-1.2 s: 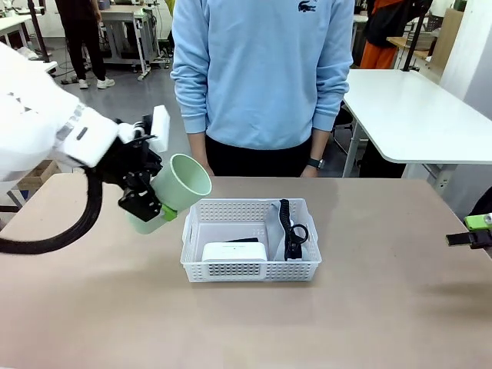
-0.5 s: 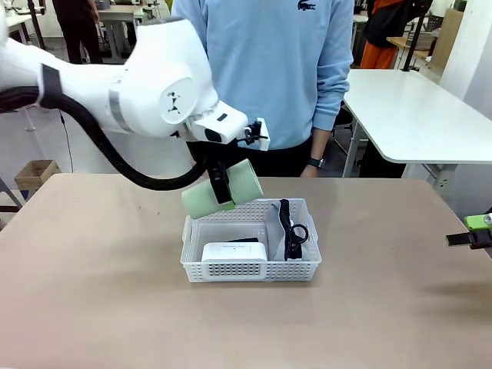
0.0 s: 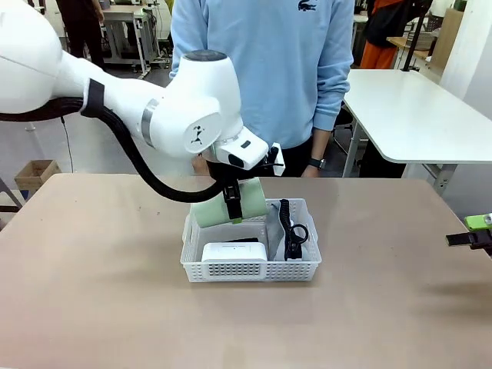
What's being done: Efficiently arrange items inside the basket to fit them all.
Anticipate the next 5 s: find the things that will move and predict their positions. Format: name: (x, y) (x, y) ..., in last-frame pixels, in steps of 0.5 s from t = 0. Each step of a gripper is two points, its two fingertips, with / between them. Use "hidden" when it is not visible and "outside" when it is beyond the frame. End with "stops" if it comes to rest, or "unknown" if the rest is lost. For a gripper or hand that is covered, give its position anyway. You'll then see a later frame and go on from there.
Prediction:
light green cup: (230, 203) (231, 205) (233, 208) (233, 210) (232, 212) (232, 214) (232, 215) (232, 217) stops
left gripper: (237, 223)/(234, 201) (237, 225)/(235, 204) (238, 227)/(237, 207) (238, 223)/(237, 205) (237, 218)/(236, 201) (237, 213)/(236, 198) (236, 208)/(235, 194) (235, 203)/(235, 191) (235, 197)/(234, 187) (216, 195)/(218, 186) (168, 201)/(171, 192)

